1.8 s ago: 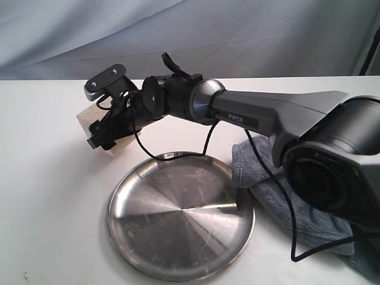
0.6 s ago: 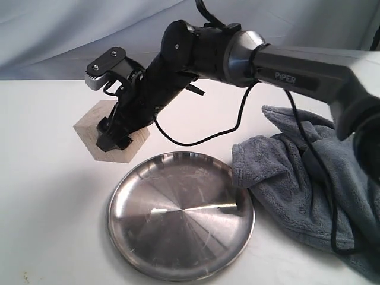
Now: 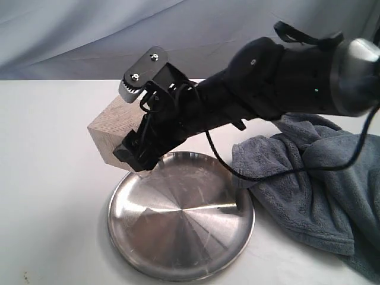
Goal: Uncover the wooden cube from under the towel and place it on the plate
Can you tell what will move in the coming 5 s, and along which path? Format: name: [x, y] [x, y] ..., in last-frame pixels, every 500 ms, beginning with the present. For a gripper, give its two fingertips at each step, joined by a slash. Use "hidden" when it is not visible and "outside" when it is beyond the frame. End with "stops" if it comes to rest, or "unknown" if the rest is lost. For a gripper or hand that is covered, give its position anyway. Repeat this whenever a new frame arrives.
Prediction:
wooden cube: [125, 135] [155, 156] [184, 180] [190, 199] [190, 202] [190, 201] [193, 202] stops
robot's right gripper: [119, 153]/[147, 120] [149, 177]/[178, 141] [180, 197]/[206, 164] [187, 218]/[207, 182] [187, 224]/[207, 190] [188, 222]/[209, 188] [189, 222]/[210, 188] [188, 218]/[215, 175] [181, 184]/[212, 138] [204, 101]/[209, 96] [278, 64]/[278, 64]

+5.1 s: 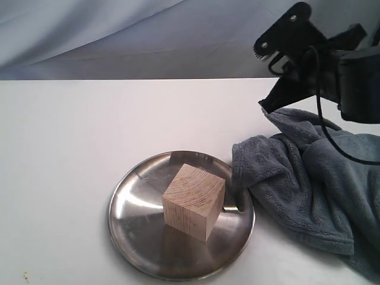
robot's right gripper: [293, 67]/[293, 67] [306, 62]/[306, 62] [272, 88]/[272, 88] [366, 105]/[366, 105] outside outside outside outside outside outside outside

